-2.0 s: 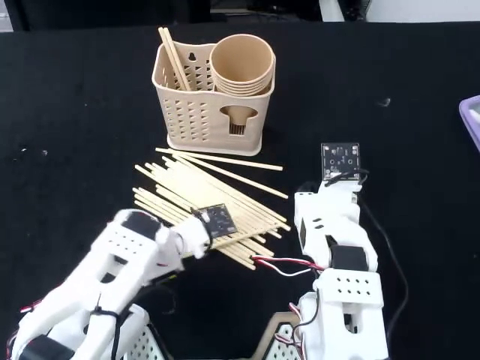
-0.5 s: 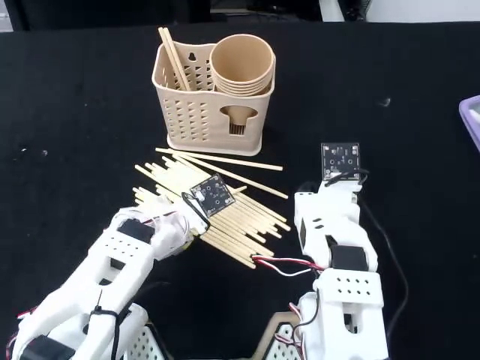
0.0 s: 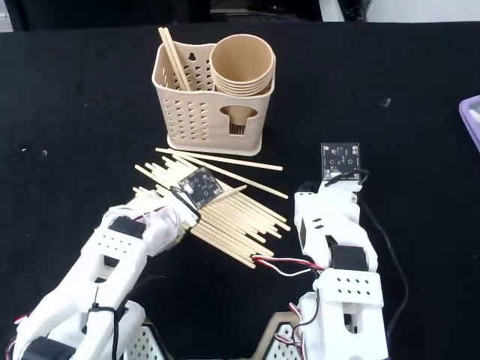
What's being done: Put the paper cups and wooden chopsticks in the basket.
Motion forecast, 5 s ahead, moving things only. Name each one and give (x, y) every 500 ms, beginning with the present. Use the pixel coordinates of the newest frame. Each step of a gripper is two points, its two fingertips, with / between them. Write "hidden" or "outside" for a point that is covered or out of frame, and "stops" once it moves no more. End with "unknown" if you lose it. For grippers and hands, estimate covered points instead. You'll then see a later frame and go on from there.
wooden chopstick: (187, 211) (187, 211) (187, 211) (187, 211) (187, 211) (188, 211) (189, 210) (188, 209) (190, 216) (201, 231) (201, 231)
left gripper: (162, 211)/(178, 229) (161, 209)/(179, 227) (162, 204)/(181, 223) (167, 205)/(183, 223) (172, 206)/(185, 222) (174, 205)/(186, 220) (177, 205)/(188, 218) (182, 207)/(189, 215) (183, 213)/(189, 220) (201, 223)/(208, 232) (205, 224)/(212, 233)

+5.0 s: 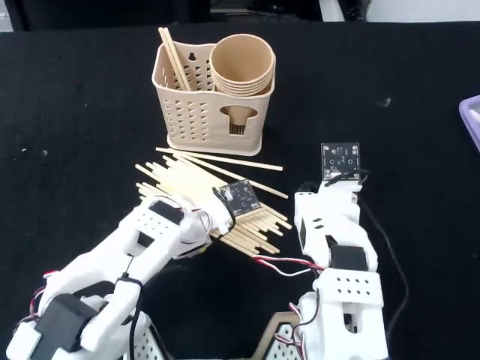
left gripper: (205, 224)/(212, 233) (212, 215)/(219, 224) (213, 213)/(220, 223) (212, 215)/(219, 225) (211, 219)/(217, 229) (209, 225)/(215, 235) (208, 231)/(213, 241) (206, 217)/(214, 228) (189, 206)/(202, 222) (97, 200)/(118, 200) (75, 204)/(94, 197)
right gripper: (311, 185)/(319, 185) (311, 185)/(319, 185) (311, 185)/(319, 185) (311, 185)/(319, 185) (311, 185)/(319, 185) (311, 185)/(319, 185) (311, 185)/(319, 185) (325, 185)/(332, 186) (325, 185)/(332, 186) (297, 189)/(305, 187) (235, 218)/(243, 211)

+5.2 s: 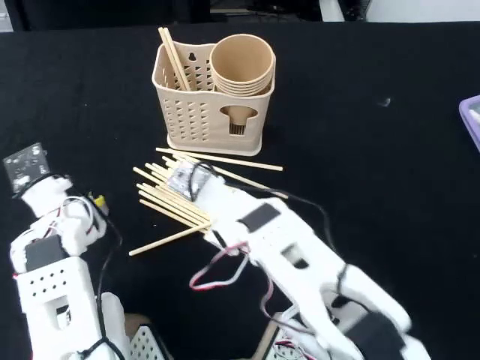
wooden chopstick: (197, 229) (198, 226) (197, 227) (197, 229) (197, 235) (196, 234) (192, 234) (190, 233) (198, 193) (193, 217) (191, 229)
wooden chopstick: (201, 229) (200, 233) (199, 236) (199, 236) (197, 241) (196, 241) (192, 241) (190, 236) (198, 196) (194, 217) (193, 225)
left gripper: (66, 206)/(85, 196) (60, 208)/(79, 197) (58, 209)/(77, 198) stops
right gripper: (210, 229)/(218, 220) (202, 229)/(211, 217) (204, 234)/(213, 220) (195, 239)/(204, 225) (194, 243)/(203, 229) (190, 240)/(198, 228) (185, 238)/(191, 229) (183, 233)/(187, 227) (196, 197)/(201, 191) (192, 220)/(197, 214) (187, 228)/(194, 217)

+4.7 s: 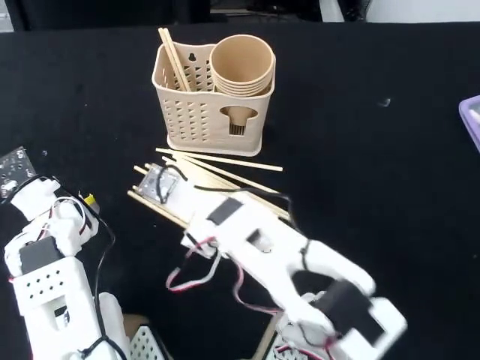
wooden chopstick: (191, 227) (191, 229) (191, 229) (191, 229) (189, 233) (187, 236) (187, 237) (187, 237) (185, 241) (185, 241) (186, 236)
wooden chopstick: (192, 226) (193, 225) (193, 225) (193, 225) (192, 227) (191, 229) (191, 229) (191, 229) (187, 237) (187, 239) (187, 234)
wooden chopstick: (193, 220) (197, 220) (197, 220) (197, 220) (200, 221) (203, 221) (204, 221) (206, 221) stops
right gripper: (191, 229)/(195, 223) (185, 227)/(193, 214) (184, 230)/(192, 217) (184, 223)/(193, 210) (181, 231)/(190, 216) (178, 238)/(187, 223) (180, 234)/(189, 219) (183, 230)/(192, 216) (176, 242)/(184, 228) (178, 243)/(185, 231) (183, 238)/(187, 232)

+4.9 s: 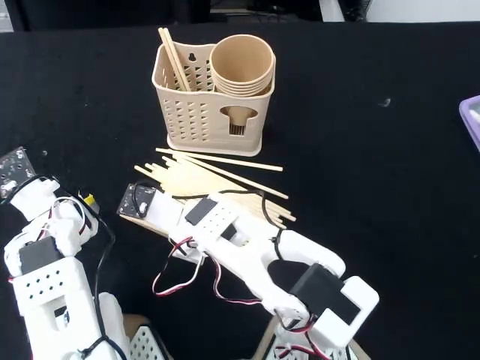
wooden chopstick: (185, 244) (187, 207) (189, 170) (178, 120) (161, 61) (165, 42) (173, 62) (179, 78) stops
wooden chopstick: (187, 241) (189, 205) (191, 168) (182, 119) (166, 60) (170, 40) (181, 60) (190, 76) stops
wooden chopstick: (201, 224) (201, 224) (201, 224) (201, 225) (201, 226) (201, 226) (201, 226) (201, 226) (201, 226) (201, 227) (200, 235)
wooden chopstick: (210, 222) (210, 222) (210, 222) (210, 222) (210, 222) (210, 222) (210, 222) (210, 222) (210, 222) (210, 224) (209, 233)
right gripper: (181, 244)/(185, 238) (190, 213)/(194, 207) (198, 183)/(204, 177) (190, 139)/(198, 132) (164, 71)/(174, 64) (155, 34)/(168, 27) (162, 48)/(181, 39) (177, 77)/(199, 67) (213, 166)/(232, 154) (218, 238)/(230, 222) (218, 243)/(228, 228)

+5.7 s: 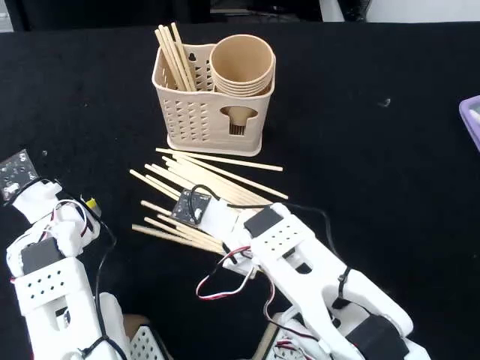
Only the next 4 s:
right gripper: (217, 250)/(226, 238) (213, 245)/(222, 232) (209, 240)/(218, 225) (210, 246)/(219, 232) (212, 254)/(222, 239) (211, 255)/(221, 238) (205, 263)/(213, 247) (202, 262)/(208, 251) (204, 258)/(207, 252)

